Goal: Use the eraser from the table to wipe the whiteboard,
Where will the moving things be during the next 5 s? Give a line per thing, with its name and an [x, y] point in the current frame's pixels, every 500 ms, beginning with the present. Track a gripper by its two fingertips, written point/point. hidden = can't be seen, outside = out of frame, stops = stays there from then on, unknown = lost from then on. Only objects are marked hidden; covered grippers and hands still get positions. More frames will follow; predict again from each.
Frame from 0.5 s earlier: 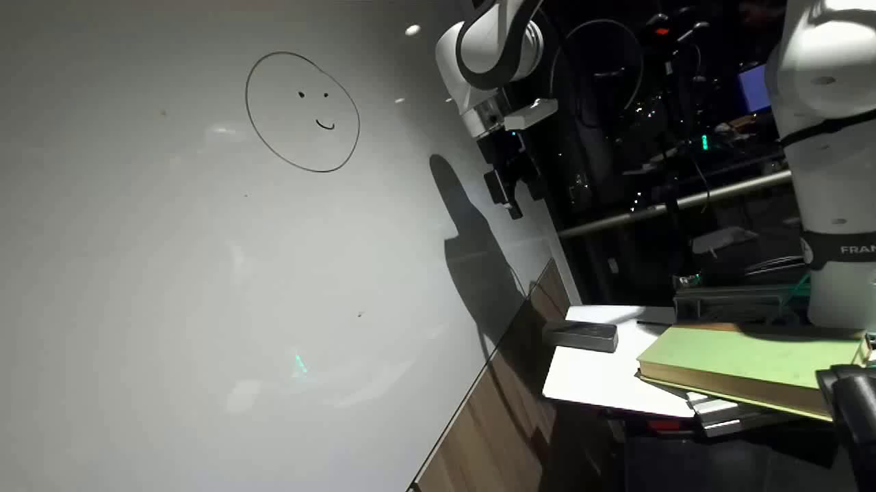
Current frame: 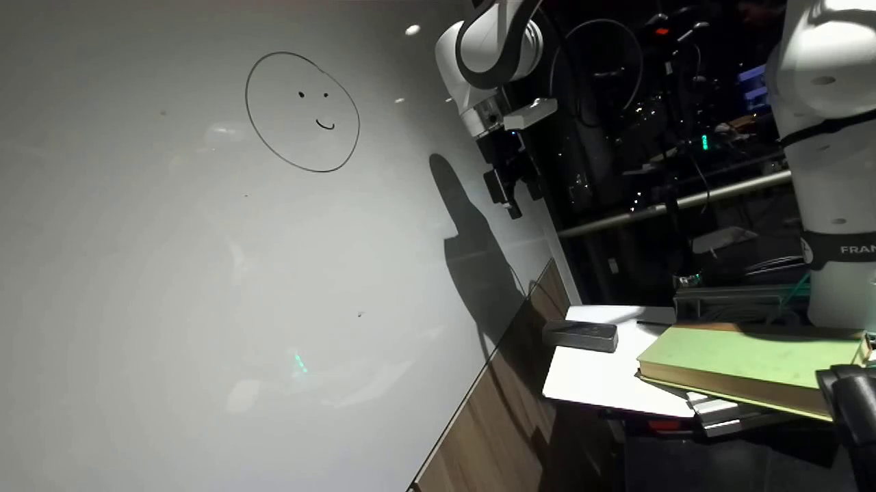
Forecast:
gripper: [537, 198]/[519, 215] [537, 198]/[519, 215] [537, 198]/[519, 216] [550, 205]/[531, 223] [565, 219]/[549, 236] [560, 269]/[549, 293] [579, 294]/[572, 323] [569, 292]/[561, 320] [578, 292]/[571, 319] [583, 301]/[575, 327] [589, 314]/[583, 342]

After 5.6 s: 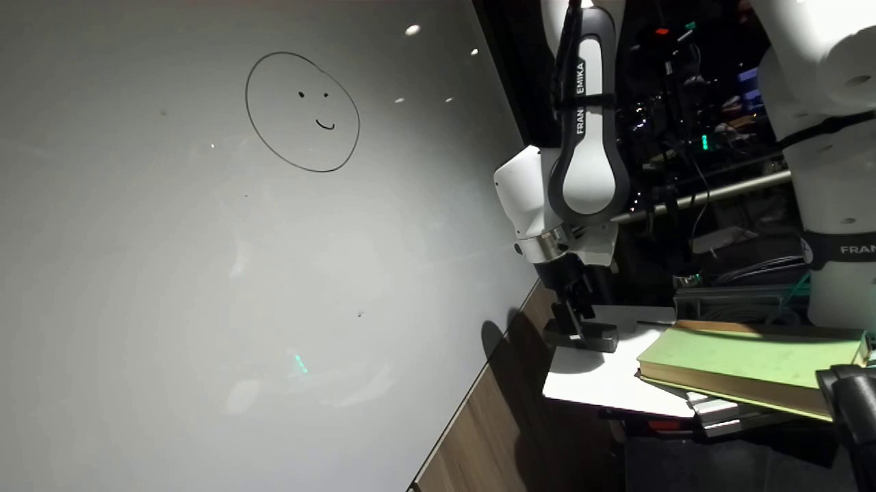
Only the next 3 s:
black whiteboard eraser: [580, 335] [580, 337] [542, 309] [493, 274] [444, 238] [407, 214] [381, 197]
gripper: [589, 317]/[583, 345] [588, 327]/[585, 347] [585, 330]/[582, 347] [540, 308]/[535, 324] [462, 239]/[452, 250] [402, 200]/[389, 210] [394, 198]/[379, 208]

